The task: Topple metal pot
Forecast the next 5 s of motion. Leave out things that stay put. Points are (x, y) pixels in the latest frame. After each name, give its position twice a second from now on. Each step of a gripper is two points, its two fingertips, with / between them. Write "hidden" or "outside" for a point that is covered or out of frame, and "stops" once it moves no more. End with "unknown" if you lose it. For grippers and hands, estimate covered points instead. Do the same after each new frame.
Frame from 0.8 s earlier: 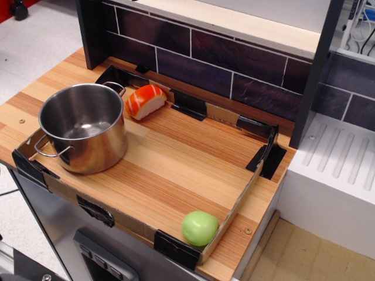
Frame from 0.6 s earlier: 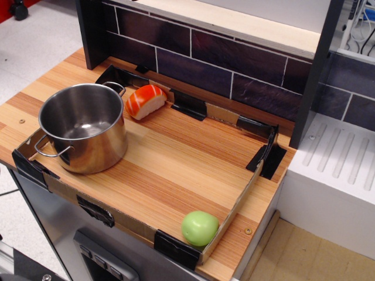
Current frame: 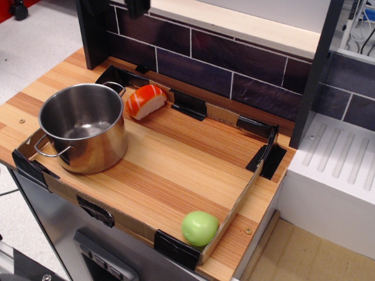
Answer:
metal pot: (84, 128) (84, 128) (84, 128) (83, 128) (81, 129) (86, 123) (96, 113) (108, 109) (112, 114) (104, 126) (97, 142)
black robot gripper: (95, 13)/(137, 16) (80, 45)/(117, 52) (81, 72)/(118, 79) (85, 83)/(120, 91) (88, 94)/(122, 103) (94, 91)/(128, 101) (102, 78)/(137, 89) (115, 71)/(149, 88) (124, 73)/(155, 98) (122, 88)/(155, 117) (120, 90)/(159, 123)

